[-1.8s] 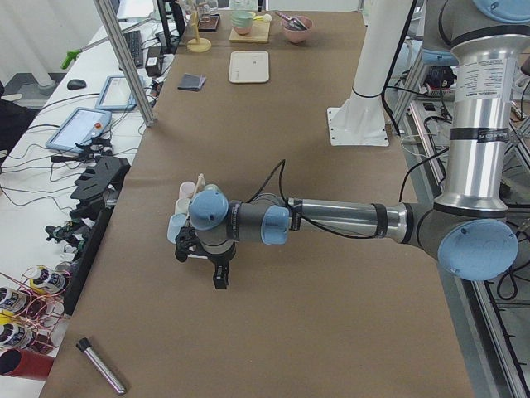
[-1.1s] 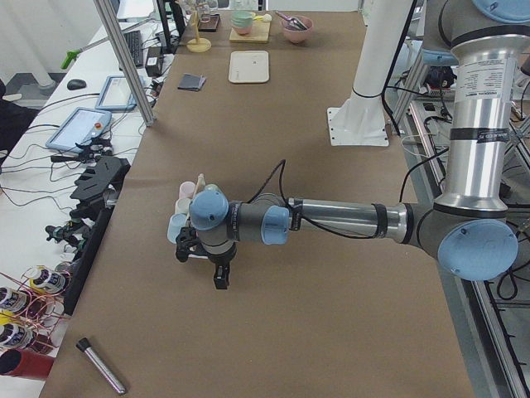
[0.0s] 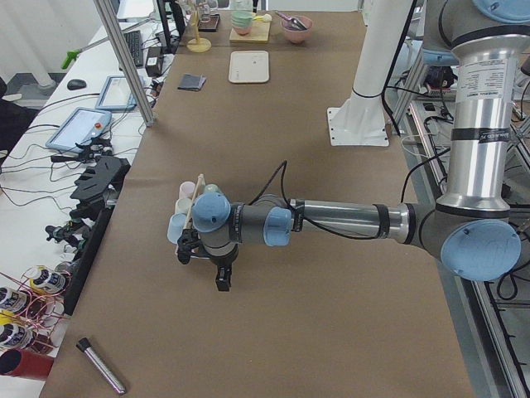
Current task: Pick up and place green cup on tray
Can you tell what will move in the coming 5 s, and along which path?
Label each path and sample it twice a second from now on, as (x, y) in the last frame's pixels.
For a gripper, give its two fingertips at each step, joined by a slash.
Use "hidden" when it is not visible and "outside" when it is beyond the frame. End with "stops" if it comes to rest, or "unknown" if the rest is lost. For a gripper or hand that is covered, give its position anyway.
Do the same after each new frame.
robot's left gripper: (227, 284)/(231, 255) (227, 284)/(231, 255) (222, 276)/(226, 247) (206, 231)/(217, 208) (205, 200)/(219, 181) (213, 171)/(230, 158) (227, 160)/(246, 155) (219, 160)/(241, 166) (224, 169)/(245, 179) (233, 169)/(253, 182) (233, 177)/(252, 191)
robot's right gripper: (255, 13)/(256, 6) (252, 23)/(253, 16) (245, 30)/(246, 24) (240, 40)/(242, 34) (244, 46)/(247, 41) (249, 51)/(251, 46) (253, 52)/(254, 49) stops

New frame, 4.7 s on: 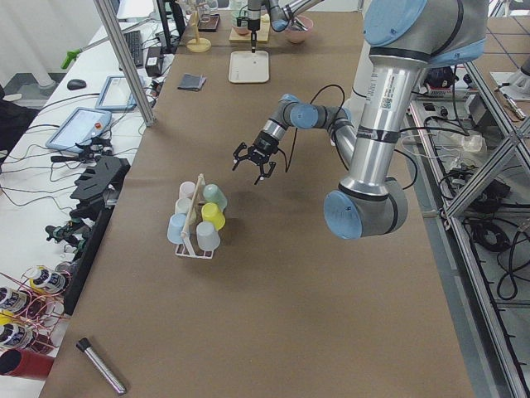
cream tray: (249, 66) (247, 68) (245, 70) (238, 75) (229, 84) (219, 93) (226, 100) (238, 107) (249, 113) (258, 119) (261, 122)
robot's left gripper: (233, 172)/(253, 185) (233, 179)/(252, 193) (231, 175)/(247, 190) (229, 175)/(244, 191) (227, 180)/(241, 196) (227, 183)/(240, 199) (226, 182)/(239, 198) (225, 184)/(238, 201) (224, 184)/(236, 201) (223, 186)/(235, 203) (220, 187)/(232, 204)
robot's right gripper: (253, 54)/(253, 53) (253, 53)/(253, 53) (251, 54)/(251, 54) (242, 57)/(242, 57) (234, 63)/(234, 63) (228, 75)/(229, 74) (232, 90)/(232, 89) (246, 92)/(246, 92) (259, 92)/(259, 92) (263, 100)/(263, 100) (263, 102)/(263, 102)

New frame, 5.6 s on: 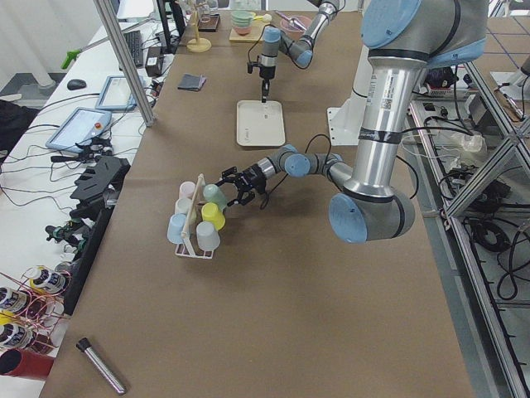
green cup: (215, 197) (215, 197) (215, 197) (214, 196) (214, 196) (214, 196) (213, 193) (212, 190) (211, 187) (212, 183) (213, 179)
robot's left gripper: (215, 187)/(226, 205) (212, 189)/(224, 206) (210, 191)/(222, 208) (209, 192)/(221, 210) (209, 192)/(219, 208) (207, 190)/(217, 206) (207, 191)/(215, 205) (207, 185)/(214, 199) (206, 182)/(214, 195) (207, 180)/(215, 194) (209, 178)/(216, 192)
robot's right gripper: (263, 103)/(263, 103) (262, 103)/(262, 102) (256, 97)/(255, 91) (238, 67)/(240, 62) (237, 39)/(238, 32) (258, 17)/(257, 10) (271, 8)/(270, 1) (270, 4)/outside stops

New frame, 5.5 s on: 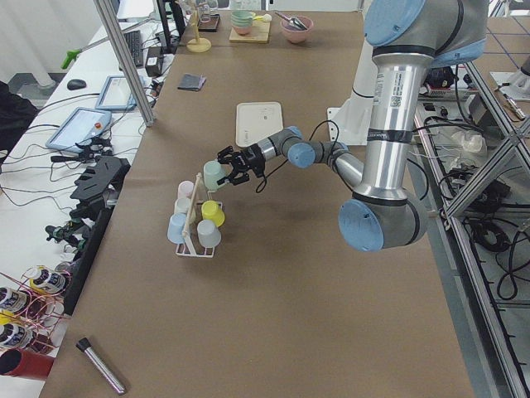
green cup: (214, 175) (207, 167) (200, 160) (199, 154) (204, 141) (212, 116) (221, 109) (231, 102) (241, 98) (251, 103) (253, 106)
robot's left gripper: (209, 169)/(216, 184) (201, 153)/(209, 169) (193, 144)/(202, 163) (192, 151)/(202, 167) (198, 140)/(208, 147) (206, 118)/(215, 120) (205, 112)/(213, 109) (219, 106)/(227, 98) (239, 101)/(248, 92) (247, 107)/(256, 99) (250, 109)/(260, 102)

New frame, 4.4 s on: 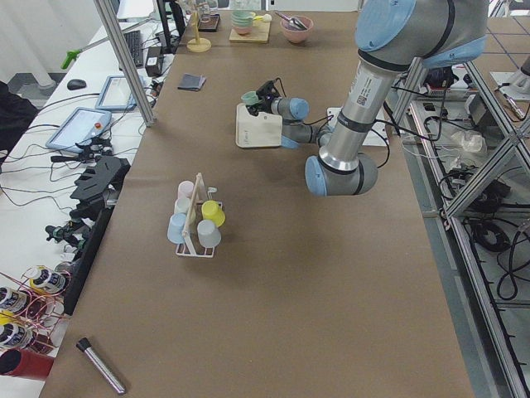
green cup: (250, 102) (253, 105) (253, 107) (253, 109) (254, 110) (255, 110) (257, 109) (259, 113) stops
robot's left gripper: (247, 106)/(256, 97) (250, 109)/(259, 102) (250, 110)/(260, 104) (249, 113)/(259, 107) (248, 113)/(258, 108) (251, 113)/(260, 107) (252, 112)/(262, 106) (251, 113)/(265, 105) (251, 106)/(265, 98) (235, 83)/(250, 74) (207, 66)/(223, 59)

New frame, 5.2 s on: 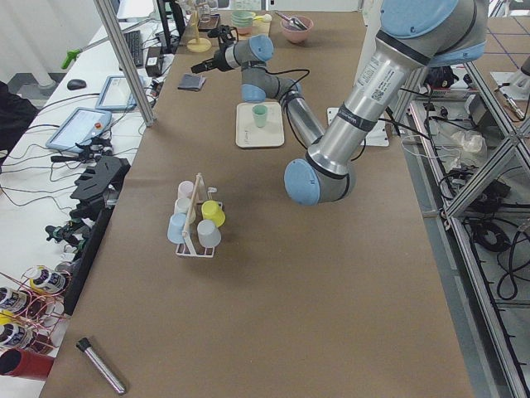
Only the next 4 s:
robot's left gripper: (194, 70)/(211, 64) (176, 100)/(193, 95) (183, 155)/(199, 142) (217, 232)/(226, 209) (234, 286)/(239, 258) (234, 298)/(238, 270) (234, 296)/(238, 267) (237, 300)/(240, 270) (239, 305)/(241, 275)

